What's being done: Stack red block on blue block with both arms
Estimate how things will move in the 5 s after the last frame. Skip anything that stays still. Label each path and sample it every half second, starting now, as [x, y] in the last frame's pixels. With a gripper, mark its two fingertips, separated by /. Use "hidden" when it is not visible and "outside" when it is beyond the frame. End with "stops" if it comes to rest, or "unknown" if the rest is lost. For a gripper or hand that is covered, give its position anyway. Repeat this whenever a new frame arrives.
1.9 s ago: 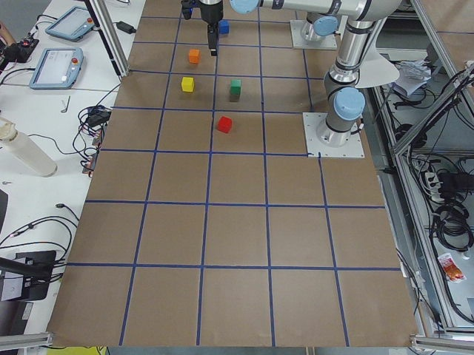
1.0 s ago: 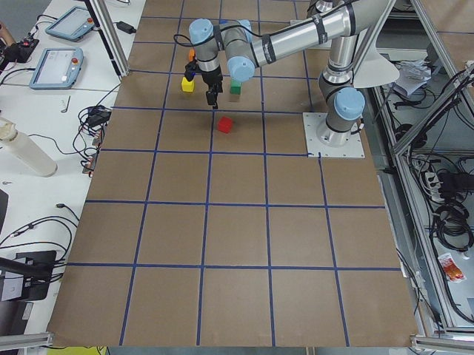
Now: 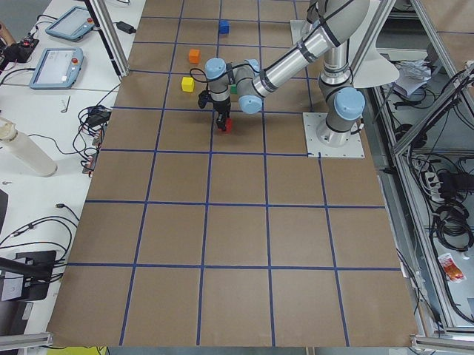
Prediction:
red block: [224, 124] [217, 90] [215, 76] [216, 74] stops
robot's left gripper: [223, 128]/[225, 120] [215, 98]/[216, 91] [217, 76]/[217, 69] [218, 75]/[218, 68] [212, 73]/[212, 60] [203, 64]/[205, 50] [215, 55]/[218, 40] [219, 56]/[222, 42] stops
robot's right gripper: outside outside outside outside outside outside [217, 9]/outside [212, 33]/[211, 23] [215, 50]/[212, 39] [216, 64]/[213, 54] [215, 70]/[211, 60]

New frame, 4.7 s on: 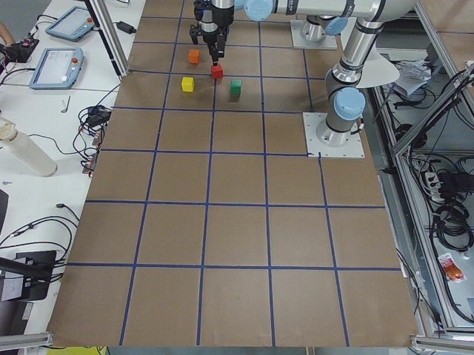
red block: [217, 71] [217, 71] [217, 71] [217, 71] [216, 66] [214, 39] hidden hidden hidden hidden hidden
robot's right gripper: [215, 67]/[212, 56] [215, 71]/[212, 61] [219, 73]/[216, 63] [223, 75]/[219, 66] [222, 73]/[220, 67] [221, 50]/[219, 44] [224, 17]/[224, 13] [230, 13]/[229, 8] [229, 17]/[227, 12] [228, 20]/[226, 15] [227, 21]/[225, 16]

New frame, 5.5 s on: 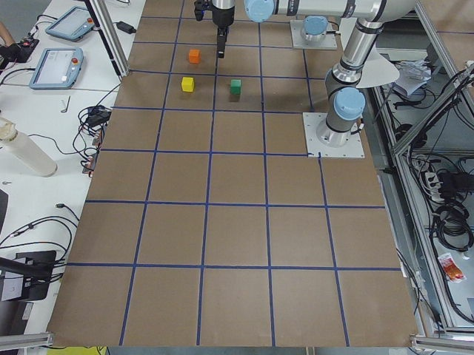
robot's right gripper: [227, 20]/[225, 15] [228, 21]/[226, 16] [228, 22]/[226, 16] [229, 21]/[225, 13] [227, 12]/[224, 3] outside outside outside outside stops

